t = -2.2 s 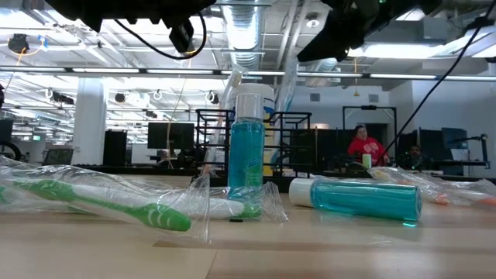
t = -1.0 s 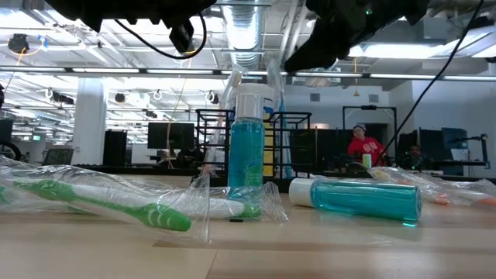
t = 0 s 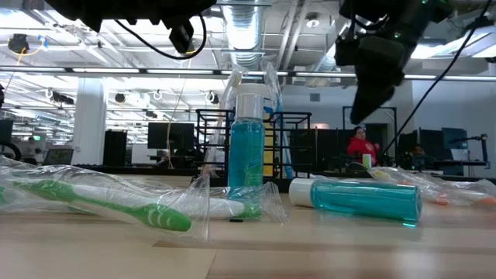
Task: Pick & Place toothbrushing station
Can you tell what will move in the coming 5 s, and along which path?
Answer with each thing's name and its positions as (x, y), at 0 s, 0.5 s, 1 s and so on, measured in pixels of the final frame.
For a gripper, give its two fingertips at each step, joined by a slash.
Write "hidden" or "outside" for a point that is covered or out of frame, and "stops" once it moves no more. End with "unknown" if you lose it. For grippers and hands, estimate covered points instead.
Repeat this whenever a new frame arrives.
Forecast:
wrapped orange toothbrush: (410, 186) (410, 186) (410, 186) (412, 186) (416, 187) (401, 162) (381, 131) (334, 92) (306, 66) (308, 50) (305, 50)
robot's right gripper: (351, 120)/(353, 123) (371, 123)/(378, 130) (384, 144)/(395, 149) (377, 159)/(390, 164) (378, 179)/(385, 180) (377, 172)/(377, 172) (339, 111)/(339, 111) (309, 58)/(309, 58) (295, 36)/(295, 36) (305, 23)/(305, 23) (303, 23)/(303, 23)

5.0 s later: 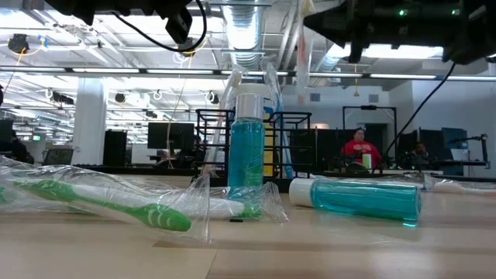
wrapped orange toothbrush: (305, 50) (294, 76) (289, 93) (290, 101) (290, 106) (290, 112) (290, 116) stops
robot's left gripper: outside outside outside outside outside outside outside outside outside (216, 15)/outside (243, 41)/(234, 20)
robot's right gripper: (303, 23)/(303, 23) (291, 48)/(291, 48) (287, 60)/(287, 60) (286, 69)/(286, 69) (284, 72)/(286, 76) (284, 78)/(287, 84) (284, 88)/(288, 95) (288, 84)/(293, 90) (299, 60)/(302, 69) (305, 50)/(306, 63) (305, 49)/(305, 62)

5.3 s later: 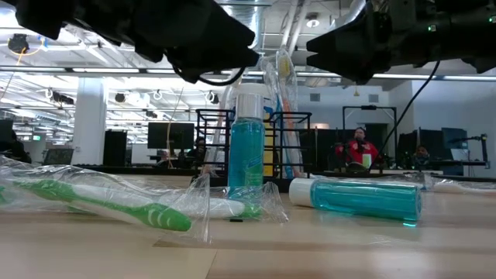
blue mouthwash bottle: (246, 155) (246, 155) (246, 155) (246, 155) (247, 113) (246, 84) (245, 69) (240, 82) (236, 96) (236, 110) (238, 123)
robot's left gripper: (257, 61)/(254, 43) (252, 74)/(249, 59) (268, 107)/(268, 97) (266, 111)/(266, 106) (266, 83)/(266, 76) (245, 29)/(248, 21) (250, 49)/(254, 43) (243, 62)/(248, 56) (234, 76)/(240, 71) (240, 95)/(246, 92) (241, 105)/(247, 102)

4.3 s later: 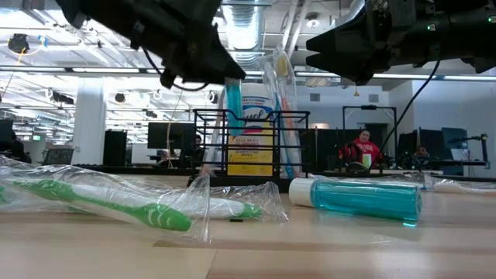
blue mouthwash bottle: (234, 104) (239, 119) (238, 128) (238, 139) (242, 147) stops
robot's left gripper: (237, 84)/(243, 79) (241, 101)/(247, 98) (241, 106)/(247, 103) (240, 107)/(248, 102) (241, 105)/(249, 101) (246, 70)/(251, 62) (244, 57)/(248, 46) (244, 52)/(247, 38) (242, 44)/(244, 29) stops
robot's right gripper: (305, 48)/(305, 62) (305, 49)/(305, 62) (305, 49)/(305, 62) (305, 49)/(305, 62) (305, 49)/(305, 62) (307, 45)/(306, 61) (321, 54)/(315, 79) (309, 75)/(309, 99) (297, 171)/(302, 174) (289, 167)/(296, 172) (289, 179)/(295, 183)

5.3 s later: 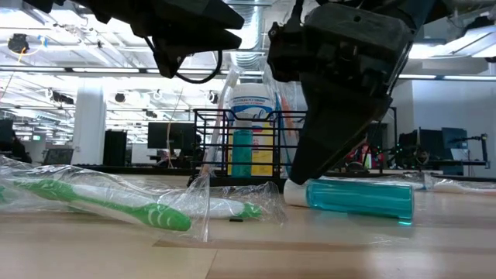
blue mouthwash bottle: (350, 197) (358, 196) (367, 195) (373, 193) (336, 159) (320, 83) (305, 55) (295, 38) (282, 40) (283, 39) (276, 37)
robot's right gripper: (290, 178)/(296, 183) (289, 201)/(294, 202) (298, 201)/(299, 200) (302, 202)/(302, 200) (262, 158)/(263, 159) (259, 70)/(261, 73) (260, 38)/(265, 42) (260, 15)/(265, 21) (253, 12)/(256, 20) (264, 7)/(266, 16) outside/(264, 8)

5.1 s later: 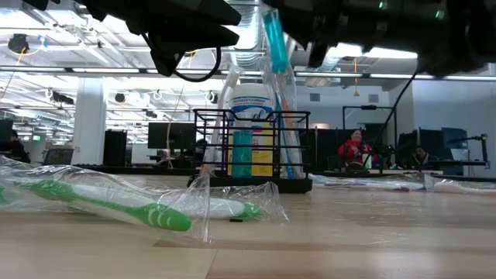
blue mouthwash bottle: (274, 36) (266, 64) (263, 71) (263, 78) (262, 87) (262, 97) (262, 110) (264, 147) stops
robot's right gripper: (259, 1)/(260, 10) (252, 28)/(253, 36) (249, 39)/(251, 46) (247, 49)/(249, 55) (246, 57)/(248, 62) (244, 70)/(247, 75) (244, 75)/(246, 80) (243, 84)/(246, 89) (245, 82)/(246, 83) (260, 69)/(260, 69) (322, 73)/(322, 73)

